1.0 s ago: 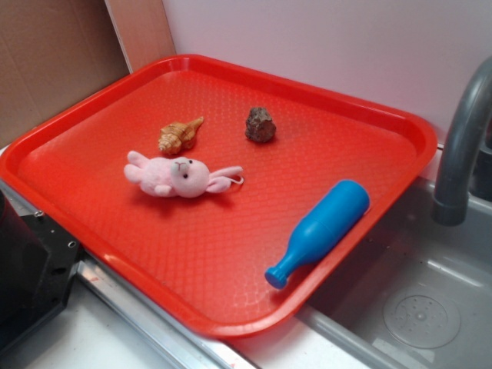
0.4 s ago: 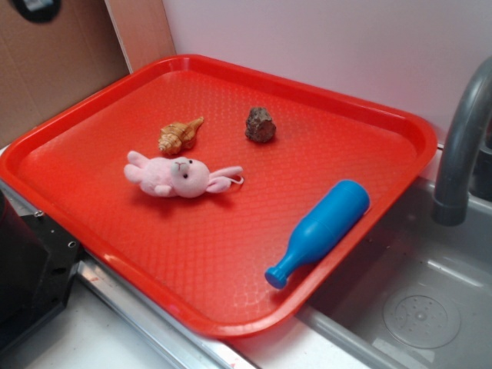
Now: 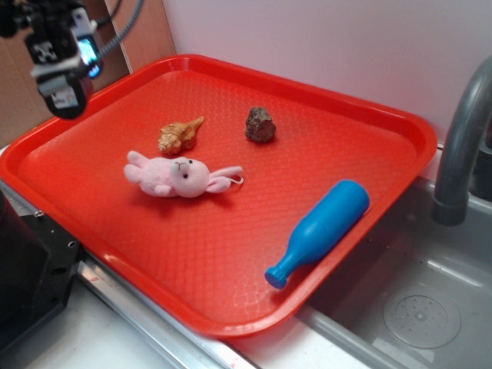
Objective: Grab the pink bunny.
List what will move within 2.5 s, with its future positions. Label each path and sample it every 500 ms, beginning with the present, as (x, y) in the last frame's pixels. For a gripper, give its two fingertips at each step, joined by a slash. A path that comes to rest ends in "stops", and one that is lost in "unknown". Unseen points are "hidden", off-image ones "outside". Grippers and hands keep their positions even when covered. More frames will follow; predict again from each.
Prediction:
pink plush bunny: (178, 177) (178, 177) (178, 177) (187, 173) (183, 159) (125, 83)
tan spiral seashell: (179, 136) (179, 136) (179, 136) (202, 129) stops
robot's right gripper: (100, 83)/(95, 111) (117, 98)/(105, 127) (154, 137)/(149, 170) (196, 178)/(189, 213) (187, 170)/(182, 195) (107, 89)/(115, 108)

